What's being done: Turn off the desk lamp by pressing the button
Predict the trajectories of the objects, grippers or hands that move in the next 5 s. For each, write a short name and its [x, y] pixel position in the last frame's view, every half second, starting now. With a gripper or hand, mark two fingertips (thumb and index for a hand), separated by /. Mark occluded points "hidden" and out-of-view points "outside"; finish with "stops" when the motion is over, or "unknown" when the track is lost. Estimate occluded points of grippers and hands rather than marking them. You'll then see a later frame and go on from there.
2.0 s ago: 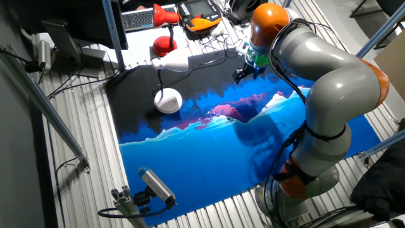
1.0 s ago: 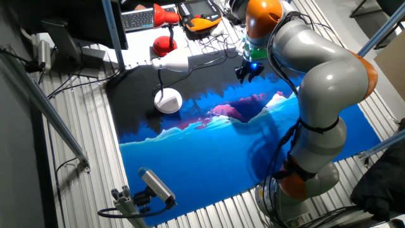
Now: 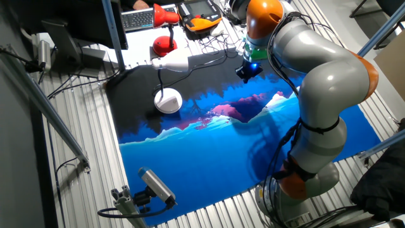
gripper: [244, 82]/[244, 82] [244, 82]/[244, 82] [244, 82]/[244, 82] [244, 82]/[244, 82] [243, 82]/[243, 82] [243, 82]/[243, 82] [243, 82]/[243, 82] [229, 80]/[229, 80] [218, 85]/[218, 85] [210, 87]/[210, 87] [210, 87]/[210, 87]

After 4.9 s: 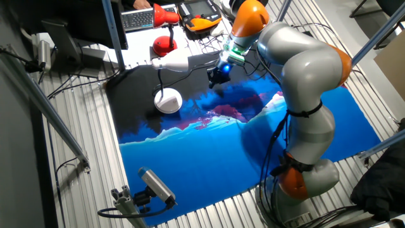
gripper: [210, 87]/[210, 87] [208, 88]/[208, 88] [200, 92]/[200, 92] [190, 94]/[190, 94] [189, 95]/[189, 95] [189, 95]/[189, 95] [187, 96]/[187, 96] [183, 98]/[183, 98] [179, 99]/[179, 99] [176, 101]/[176, 101] [176, 101]/[176, 101]

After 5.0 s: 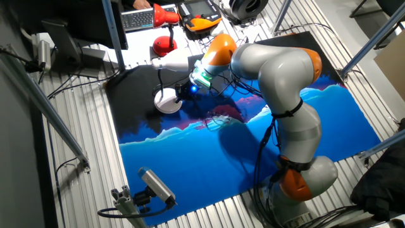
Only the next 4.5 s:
human hand: [139, 9]/[151, 7] [139, 9]/[151, 7] [139, 9]/[151, 7] [139, 9]/[151, 7] [139, 9]/[151, 7] [139, 9]/[151, 7] [138, 9]/[149, 7] [139, 9]/[149, 8] [139, 9]/[151, 7] [152, 6]/[158, 4]
gripper: [176, 101]/[176, 101] [175, 102]/[175, 102] [176, 103]/[176, 103] [177, 102]/[177, 102] [187, 97]/[187, 97] [198, 95]/[198, 95] [206, 94]/[206, 94] [206, 94]/[206, 94] [206, 94]/[206, 94] [217, 96]/[217, 96]

